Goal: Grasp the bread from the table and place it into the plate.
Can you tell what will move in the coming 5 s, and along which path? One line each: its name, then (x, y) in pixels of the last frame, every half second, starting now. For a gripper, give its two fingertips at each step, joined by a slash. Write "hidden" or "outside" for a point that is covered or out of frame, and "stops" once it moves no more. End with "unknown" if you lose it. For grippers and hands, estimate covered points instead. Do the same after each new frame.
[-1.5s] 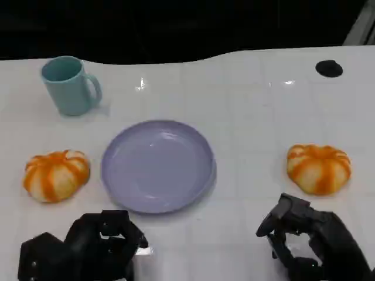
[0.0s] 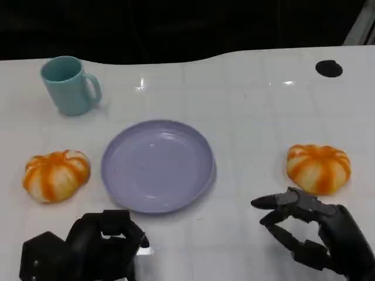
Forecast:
orange striped bread bun: (319, 169) (319, 169) (319, 169) (319, 169) (319, 169) (319, 169) (315, 168) (312, 163) (291, 153) (249, 147) (210, 146)
left gripper: (129, 260)/(147, 245) (130, 260)/(148, 245) (131, 260)/(148, 245) (131, 260)/(149, 246) (132, 261)/(150, 247) (132, 262)/(151, 248) (133, 263)/(151, 249) (134, 262)/(152, 249) stops
right gripper: (265, 225)/(251, 203) (280, 214)/(269, 177) (296, 204)/(287, 151) (308, 196)/(302, 132) (310, 197)/(304, 137) (312, 198)/(306, 142) (309, 194)/(303, 152) (307, 190)/(301, 155) (291, 182)/(281, 149) (255, 177)/(240, 144) (216, 175)/(201, 142)

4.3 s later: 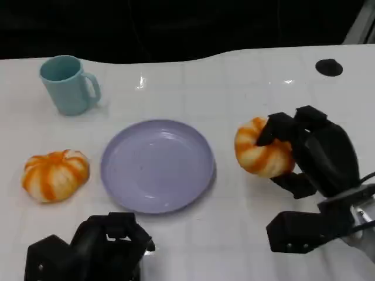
orange striped bread bun: (265, 148) (225, 146) (187, 145) (171, 152) (163, 168) (161, 173) stops
right gripper: (271, 178)/(257, 145) (230, 176)/(216, 143) (196, 173)/(178, 140) (178, 179)/(160, 145) (164, 173)/(147, 127) (164, 179)/(149, 125) (178, 191)/(163, 146) (206, 203)/(194, 181) (243, 220)/(231, 216) (267, 236)/(255, 236) (273, 237)/(261, 237)

